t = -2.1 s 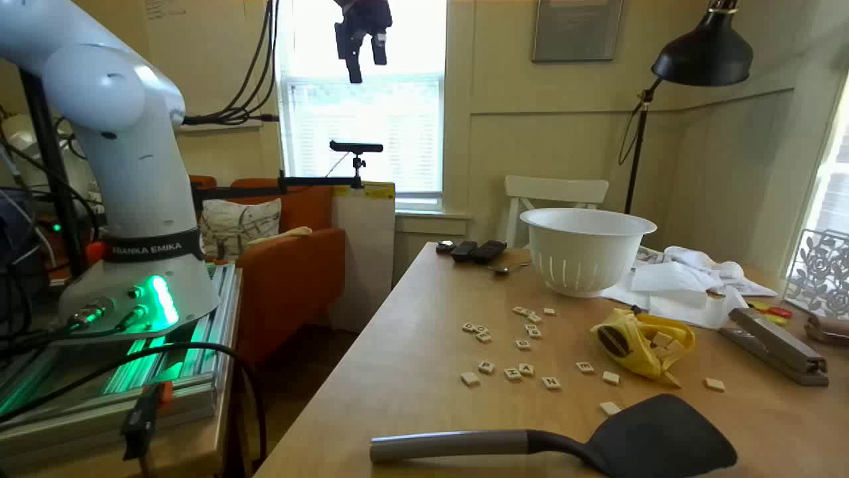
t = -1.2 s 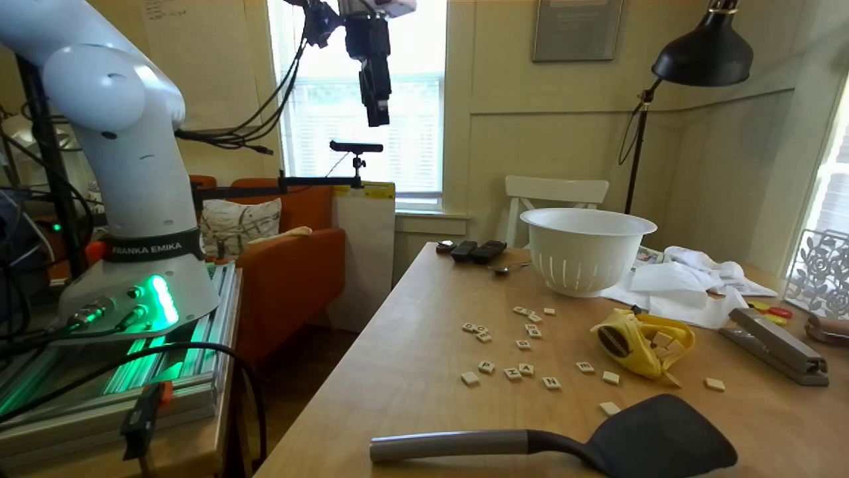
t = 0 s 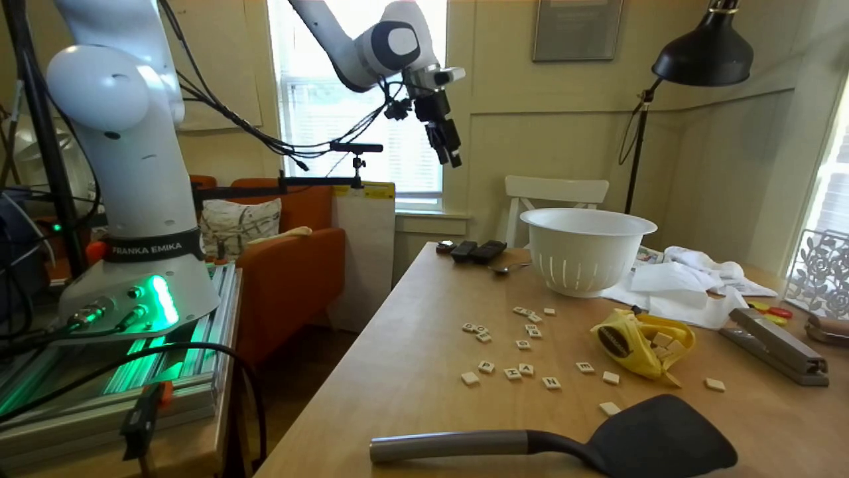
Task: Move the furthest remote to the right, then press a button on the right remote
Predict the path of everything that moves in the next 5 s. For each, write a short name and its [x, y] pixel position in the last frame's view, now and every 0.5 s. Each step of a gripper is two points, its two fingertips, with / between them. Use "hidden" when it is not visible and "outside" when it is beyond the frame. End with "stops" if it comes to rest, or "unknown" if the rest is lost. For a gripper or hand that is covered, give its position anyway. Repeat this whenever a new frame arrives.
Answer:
black remote control: [488, 251] [488, 251] [488, 251] [488, 251] [488, 251] [488, 251] [488, 251] [489, 251] [493, 251] [499, 250] [500, 237]
gripper: [457, 165]/[445, 163] [475, 172]/[459, 172] [492, 182]/[473, 183] [499, 210]/[480, 210] [503, 229]/[483, 228] [499, 241]/[478, 239] [500, 246]/[478, 244] [503, 251]/[481, 247] [504, 255]/[481, 250] [504, 257]/[489, 254] [511, 238]/[497, 238]

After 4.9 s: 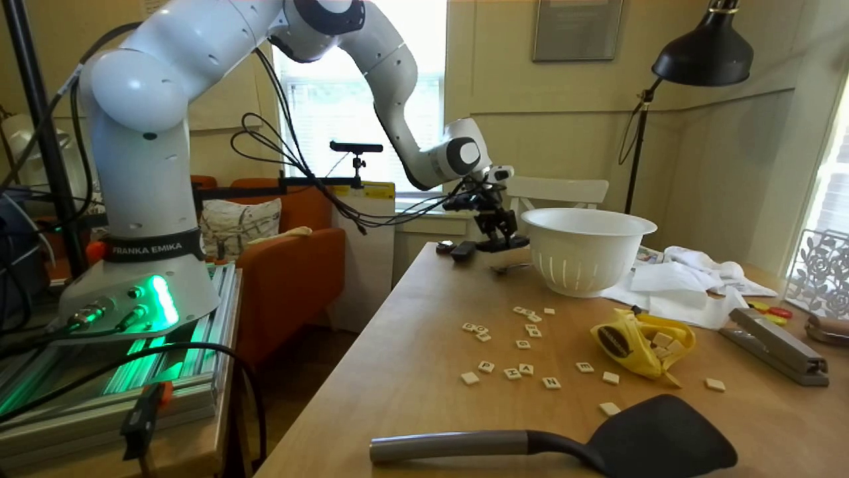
black remote control: [503, 243] [494, 219] [486, 224] [478, 230] [471, 235] [476, 256] [494, 279] [493, 284] [492, 289] stops
gripper: [511, 246]/[498, 245] [506, 222]/[490, 221] [485, 225]/[465, 223] [490, 240]/[467, 238] [488, 240]/[465, 239] [495, 261]/[470, 259] [511, 283]/[486, 281] [505, 296]/[481, 294] [512, 291]/[473, 288] [512, 263]/[475, 262] [474, 254]/[459, 253]

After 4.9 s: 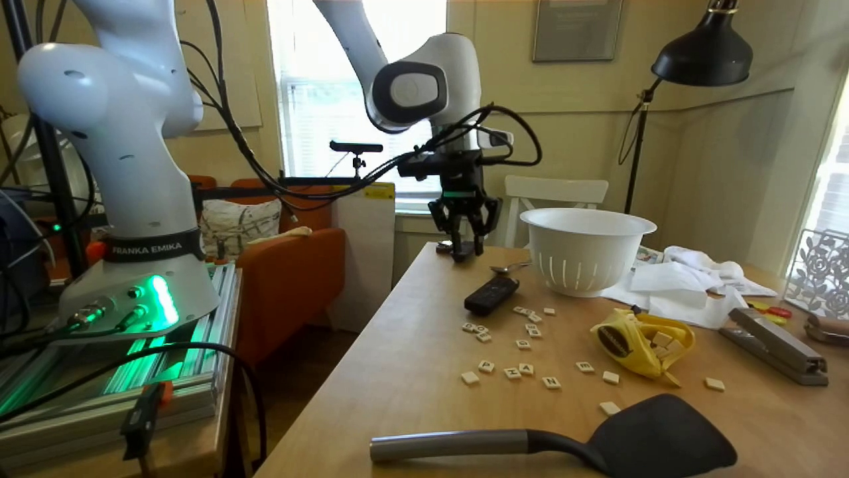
gripper: [480, 254]/[459, 252] [459, 263]/[458, 263] [462, 274]/[462, 274] [463, 278]/[462, 278] [464, 287]/[464, 287] [468, 293]/[468, 293] [468, 299]/[468, 299] stops

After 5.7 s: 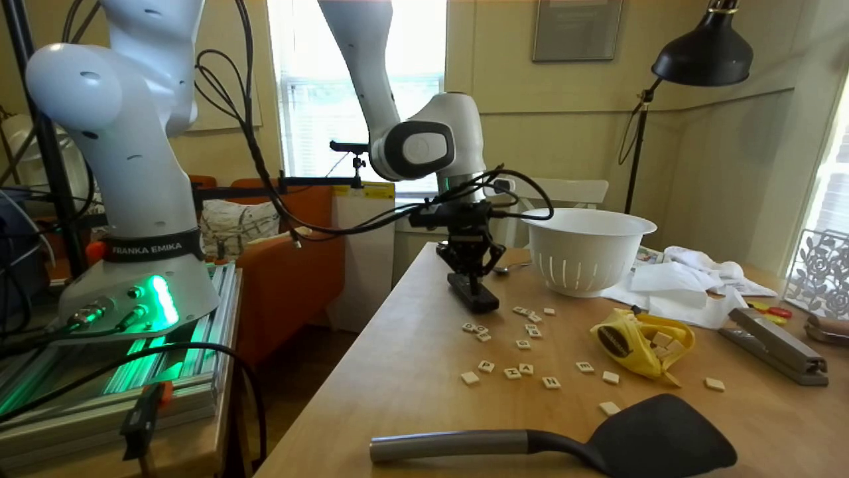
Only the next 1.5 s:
gripper: [477, 293]/[477, 293] [480, 279]/[479, 279] [468, 249]/[446, 247] [465, 214]/[420, 212]

